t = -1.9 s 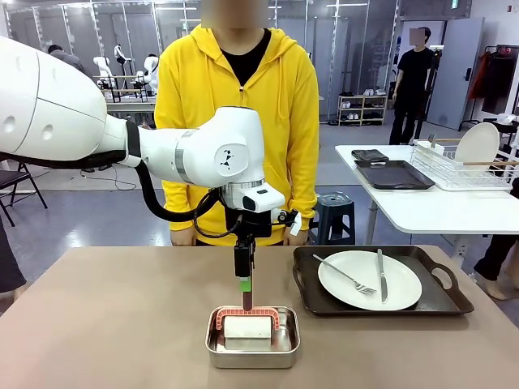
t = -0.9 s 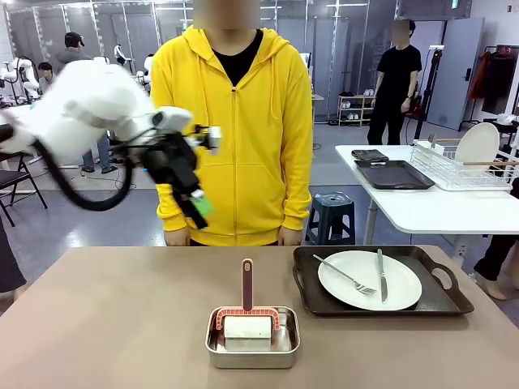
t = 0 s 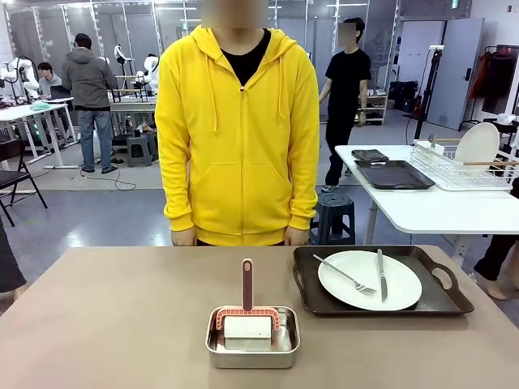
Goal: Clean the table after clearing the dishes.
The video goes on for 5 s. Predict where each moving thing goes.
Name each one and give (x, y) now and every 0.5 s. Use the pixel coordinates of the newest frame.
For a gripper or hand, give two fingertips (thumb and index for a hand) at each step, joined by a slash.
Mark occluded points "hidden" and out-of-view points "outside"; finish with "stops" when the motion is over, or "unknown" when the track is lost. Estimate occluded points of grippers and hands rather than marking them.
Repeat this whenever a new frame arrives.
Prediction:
dark tray with handles: (381, 281) (381, 281) (381, 281) (380, 281) (347, 269) (320, 257) (323, 217) (368, 182) (388, 169) (391, 171) (394, 172)
white plate: (370, 280) (370, 280) (369, 280) (369, 280) (343, 267) (320, 253) (325, 214) (367, 179) (386, 167) (389, 169) (392, 171)
silver fork: (345, 276) (345, 276) (345, 276) (345, 276) (322, 267) (302, 256) (310, 217) (359, 182) (380, 168) (383, 168) (386, 168)
silver table knife: (382, 276) (382, 276) (382, 276) (381, 276) (353, 261) (326, 246) (324, 209) (362, 176) (380, 164) (384, 167) (388, 169)
hand on the left: (195, 246)/(189, 254) (200, 246)/(193, 254) (239, 245)/(234, 253) (278, 244)/(274, 253) (268, 254)/(265, 263) (251, 251)/(247, 262) (272, 220)/(267, 228) (345, 189)/(339, 195) (367, 183)/(361, 189) (355, 195)/(348, 201) (342, 207)/(336, 213)
hand on the right: (286, 243)/(292, 252) (292, 243)/(298, 252) (352, 247)/(363, 252) (411, 251)/(428, 252) (366, 235)/(379, 233) (326, 220)/(337, 219) (312, 191)/(320, 190) (338, 165)/(344, 164) outside outside outside
robot's right gripper: outside outside outside outside outside outside outside (501, 201)/(492, 169) (384, 204)/(366, 195) (344, 240)/(328, 249) (346, 239)/(330, 248)

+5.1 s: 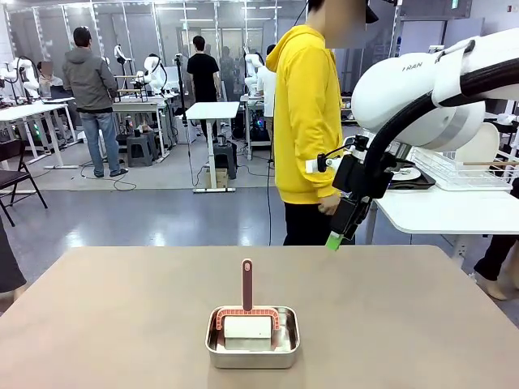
pink lint roller: (247, 310) (247, 310) (247, 310) (247, 310) (247, 310) (247, 310) (247, 310) (247, 310) (248, 306) (249, 271) (251, 265)
hand on the left: (340, 209)/(333, 216) (388, 173)/(384, 182) (396, 173)/(388, 177) outside outside outside outside outside outside (384, 126)/(388, 130) (401, 132)/(405, 134)
robot's right gripper: (346, 239)/(330, 248) (315, 236)/(310, 252) (277, 252)/(277, 269) (264, 265)/(265, 281) (254, 270)/(254, 284) (248, 276)/(247, 290) (249, 281)/(248, 289) (249, 285)/(249, 286) (249, 283)/(249, 284) (252, 247)/(251, 251) (253, 244)/(252, 247)

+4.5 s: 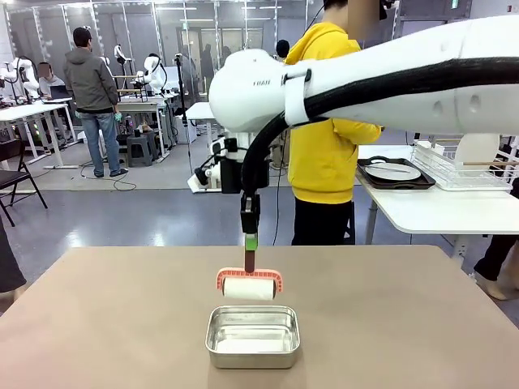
pink lint roller: (249, 271) (251, 265) (253, 259) (271, 236) (309, 237) (327, 244) (328, 246) (333, 256) (323, 266) (319, 272) (328, 275)
silver fork: (387, 169) (387, 169) (387, 169) (387, 169) (387, 169) hidden hidden (384, 128) (384, 129) hidden (425, 124)
dark grey cloth: hidden hidden (359, 135) hidden hidden hidden hidden (386, 132) (380, 129) (373, 125) (362, 134)
hand on the left: (384, 126)/(388, 130) (401, 132)/(405, 134) (417, 138)/(422, 138) (394, 156)/(391, 161) (386, 158)/(381, 165) outside outside (381, 126)/(385, 130) (382, 125)/(385, 129) (396, 122)/(399, 126) (422, 125)/(425, 129)
robot's right gripper: (252, 247)/(251, 251) (253, 244)/(252, 247) (255, 241)/(253, 245) (283, 210)/(278, 210) (329, 224)/(323, 223) (342, 228)/(336, 226) (347, 230)/(341, 228) (354, 248)/(348, 243) (342, 257)/(336, 252) (336, 265)/(330, 260) (345, 267)/(339, 262)

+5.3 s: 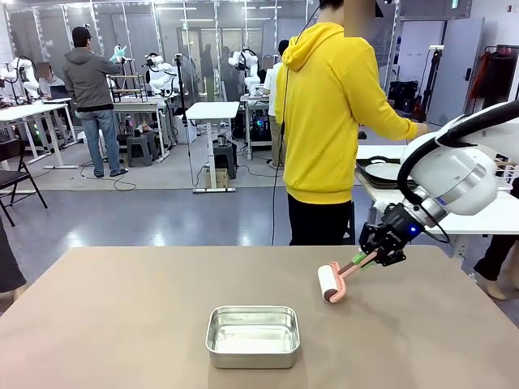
pink lint roller: (341, 276) (376, 276) (410, 277) (431, 277) (444, 269) (452, 255) (454, 259) (454, 258) (454, 258) (448, 249) (401, 220)
white plate: (392, 171) (392, 171) (392, 171) (392, 171) (392, 165) (387, 147) (391, 148) (397, 143) (390, 145) (391, 146) (410, 130)
dark grey cloth: (358, 135) (356, 138) (368, 136) (370, 135) (377, 130) (379, 133) (373, 137) (375, 136) (387, 137) (388, 135) (384, 148)
hand on the left: (428, 130)/(432, 133) (412, 142)/(416, 145) (380, 164)/(375, 170) (390, 170)/(384, 177) (394, 163)/(387, 170) (386, 143)/(379, 150) (389, 144)/(382, 151) (396, 142)/(388, 148) (391, 144)/(383, 151) (390, 144)/(383, 152) (408, 132)/(403, 141)
hand on the right: outside outside outside outside (365, 122)/(368, 128) (370, 126)/(374, 132) (371, 130)/(375, 135) (374, 127)/(379, 132) (383, 132)/(388, 135) (377, 128)/(385, 133) outside
robot's right gripper: (360, 267)/(354, 263) (396, 267)/(390, 263) (429, 268)/(422, 263) (456, 268)/(448, 264) (465, 262)/(457, 258) (475, 237)/(466, 234) (475, 245)/(466, 242) (474, 244)/(466, 241) (474, 244)/(466, 241) (468, 235)/(460, 233) (416, 200)/(411, 202)

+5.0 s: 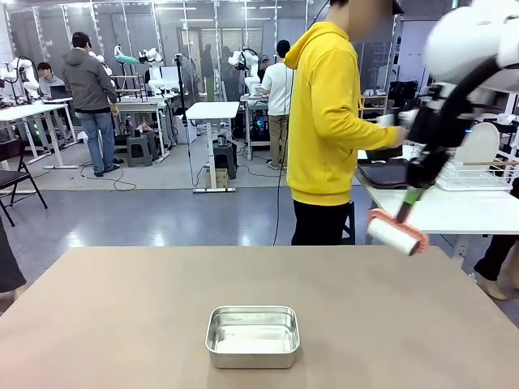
pink lint roller: (401, 220) (327, 240) (321, 245) (312, 249) (286, 262) (264, 281) (252, 296) (253, 303) (254, 310) stops
white plate: (410, 130) (463, 111) (465, 141) (468, 147) stops
dark grey cloth: (384, 148) (377, 139) (366, 139) hidden (368, 152) (367, 153) (366, 154) hidden hidden hidden hidden
hand on the left: (408, 132)/(403, 141) (470, 100)/(466, 110) (479, 118)/(478, 131) (479, 131)/(474, 143) (403, 178)/(397, 187) (362, 195)/(354, 200) (352, 199)/(343, 202) (342, 198)/(333, 203) (312, 199)/(307, 205) (224, 210)/(220, 218) (201, 215)/(198, 222)
hand on the right: outside outside outside outside (362, 141)/(367, 145) (360, 146)/(366, 148) (359, 150)/(366, 151) outside (334, 188)/(337, 193) (310, 200)/(312, 206) (290, 214)/(292, 221)
robot's right gripper: (416, 200)/(411, 202) (332, 217)/(331, 221) (323, 223)/(323, 228) (320, 225)/(319, 230) (287, 236)/(287, 240) (262, 261)/(261, 266) (254, 270)/(253, 275) (255, 278)/(254, 283) (255, 285)/(254, 290) stops

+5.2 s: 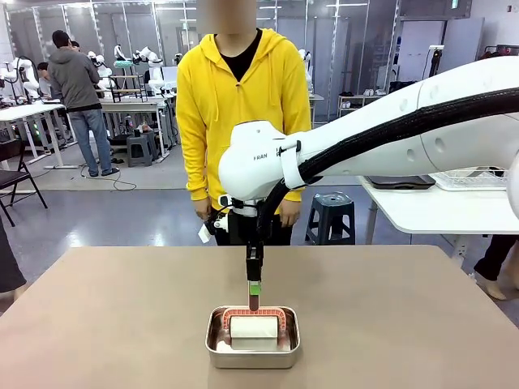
hand on the left: (209, 215)/(206, 221) (221, 229)/(217, 236) (230, 235)/(224, 241) (216, 241)/(212, 247) (197, 242)/(193, 249) stops
hand on the right: (283, 221)/(285, 227) (302, 233)/(306, 240) (308, 238)/(312, 246) (298, 239)/(302, 246) (285, 241)/(290, 247) stops
robot's right gripper: (257, 282)/(254, 294) (256, 265)/(253, 283) (256, 255)/(252, 274) (256, 255)/(252, 273) (256, 255)/(252, 273) (256, 255)/(252, 273) (256, 255)/(252, 273) (256, 255)/(252, 274) (258, 228)/(249, 236) (305, 201)/(292, 181) (399, 217)/(401, 184)

